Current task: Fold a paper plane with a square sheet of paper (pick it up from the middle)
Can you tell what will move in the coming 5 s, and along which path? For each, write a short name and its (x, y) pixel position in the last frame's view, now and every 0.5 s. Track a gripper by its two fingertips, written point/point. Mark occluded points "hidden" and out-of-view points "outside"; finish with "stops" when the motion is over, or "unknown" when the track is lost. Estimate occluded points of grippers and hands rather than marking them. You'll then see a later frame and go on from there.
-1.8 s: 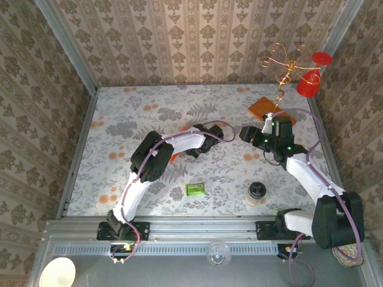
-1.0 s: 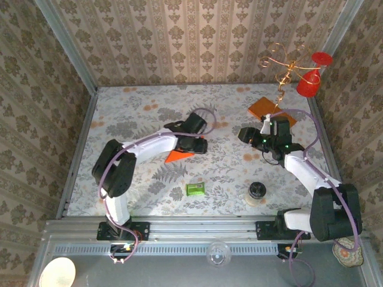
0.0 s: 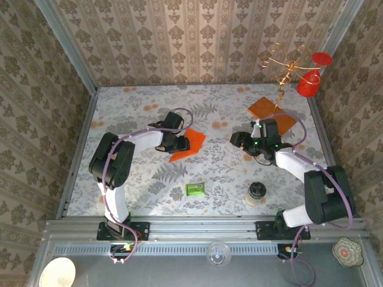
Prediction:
orange folded paper: (189, 145) (208, 150) (208, 149) (208, 149) (208, 149) (209, 148) (212, 145) (214, 144) (216, 144) stops
robot's left gripper: (180, 150)/(187, 148) (199, 155)/(203, 153) (200, 155)/(203, 153) (200, 155)/(203, 153) (200, 154)/(203, 153) (196, 148)/(203, 148) (206, 151)/(212, 156) (208, 155)/(213, 159) (207, 154)/(213, 159) (208, 153)/(212, 156) (210, 154)/(211, 156)
robot's right gripper: (231, 139)/(239, 144) (222, 152)/(227, 157) (216, 154)/(220, 157) (214, 150)/(217, 153) (214, 151)/(215, 152) (216, 151)/(216, 151) (218, 146)/(218, 146) (219, 144)/(219, 145) stops

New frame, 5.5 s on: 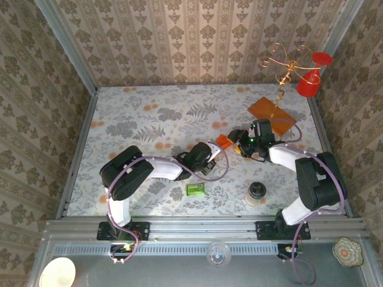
orange folded paper: (216, 149) (212, 145) (209, 142) (210, 146) stops
robot's left gripper: (211, 157)/(212, 158) (205, 153)/(205, 153) (203, 152)/(203, 152) (206, 155)/(207, 155) (207, 157)/(208, 157) (208, 155)/(208, 155) (208, 156)/(208, 156) (207, 156)/(210, 155) (204, 155)/(207, 154) (201, 158)/(208, 156) (202, 158)/(209, 157)
robot's right gripper: (229, 137)/(235, 146) (231, 139)/(239, 147) (222, 144)/(231, 149) (213, 144)/(224, 148) stops

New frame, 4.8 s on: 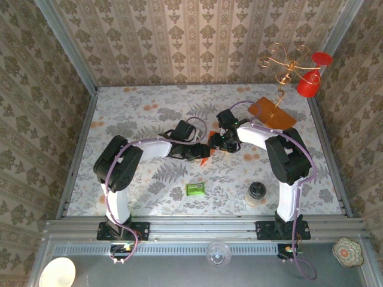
robot's right gripper: (213, 147)/(224, 149) (213, 147)/(224, 149) (214, 147)/(224, 149) (214, 147)/(223, 149) (214, 146)/(222, 148) (207, 140)/(211, 141) (207, 142)/(210, 143) (207, 144)/(210, 145) stops

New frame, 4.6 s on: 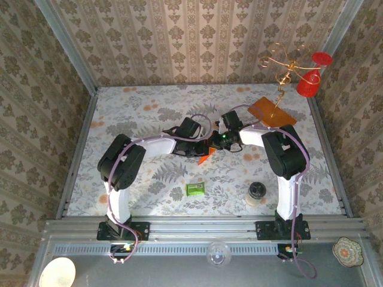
robot's left gripper: (208, 153)/(208, 153) (207, 155)/(208, 155) (207, 156)/(208, 156) (207, 156)/(208, 156) (204, 159)/(204, 159) (201, 163)/(202, 163) (195, 168)/(196, 168) (202, 154)/(202, 154) stops

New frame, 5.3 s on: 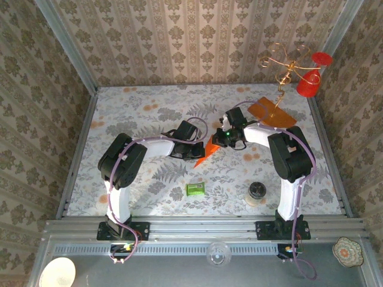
orange folded paper: (210, 149) (210, 149) (210, 149) (209, 150) (209, 150) (209, 150) (208, 150) (207, 151) (196, 148) (194, 153) (198, 153)
robot's left gripper: (203, 156)/(204, 156) (203, 156)/(203, 156) (203, 156)/(203, 156) (202, 157)/(202, 157) (181, 143)/(189, 141) (171, 153)/(184, 150) (171, 154)/(184, 150) (171, 154)/(184, 150) (169, 150)/(182, 147) (171, 154)/(183, 150) (183, 158)/(189, 156)
robot's right gripper: (213, 143)/(213, 143) (214, 147)/(215, 147) (225, 139)/(225, 139) (232, 132)/(234, 134) (221, 139)/(232, 142) (207, 147)/(221, 151) (216, 151)/(223, 154) (219, 149)/(220, 149) (204, 139)/(205, 140) (205, 148)/(205, 148) (206, 147)/(207, 148)

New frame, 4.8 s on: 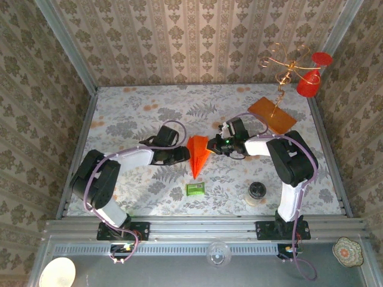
orange folded paper: (198, 153) (199, 153) (198, 153) (198, 152) (198, 153) (198, 153) (199, 153) (199, 153) (199, 153) (199, 153) (193, 147)
robot's left gripper: (180, 159)/(188, 156) (189, 153)/(190, 153) (185, 153)/(185, 153) (180, 155)/(187, 153) (189, 151)/(197, 149) (193, 157)/(202, 156) (190, 156)/(201, 156) (197, 159)/(207, 159) (198, 160)/(205, 161) (198, 160)/(202, 160) (196, 158)/(197, 158)
robot's right gripper: (206, 147)/(207, 148) (207, 147)/(207, 147) (210, 147)/(211, 147) (210, 148)/(211, 148) (211, 148)/(211, 148) (211, 148)/(211, 148) (211, 148)/(211, 148) (211, 148)/(211, 148) (211, 148)/(211, 148) (211, 148)/(211, 148) (210, 142)/(218, 147)

